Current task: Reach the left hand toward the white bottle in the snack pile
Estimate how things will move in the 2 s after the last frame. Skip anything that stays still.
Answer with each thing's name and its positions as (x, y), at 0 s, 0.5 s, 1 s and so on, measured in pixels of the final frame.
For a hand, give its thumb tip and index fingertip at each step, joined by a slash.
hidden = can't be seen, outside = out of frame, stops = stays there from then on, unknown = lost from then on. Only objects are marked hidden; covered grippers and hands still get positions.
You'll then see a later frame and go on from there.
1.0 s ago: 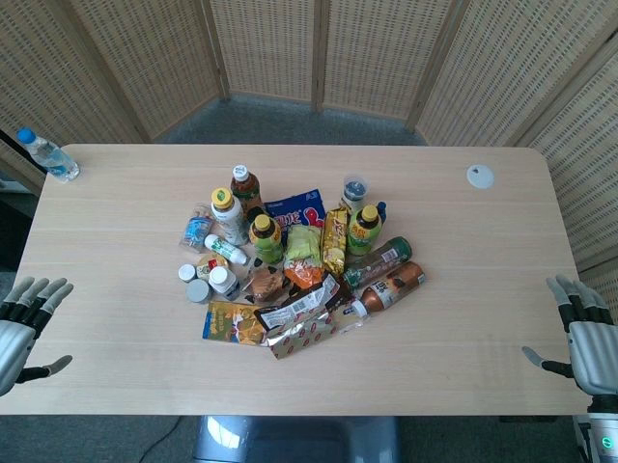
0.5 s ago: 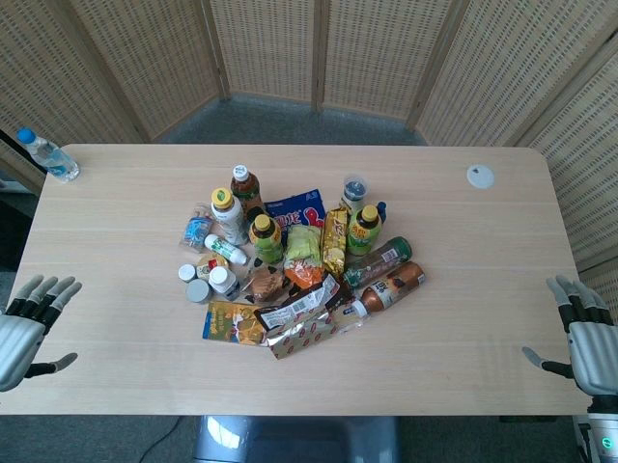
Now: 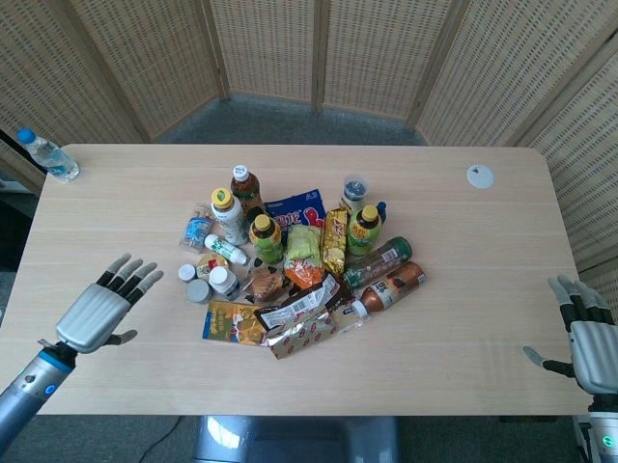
left robot hand: (136, 332)/(162, 273) (193, 313)/(222, 258) (212, 309)/(237, 262) (216, 303)/(236, 267) (216, 298)/(230, 262)
right robot hand: (524, 347)/(549, 280) (527, 346)/(553, 278) (530, 345)/(558, 276) stops

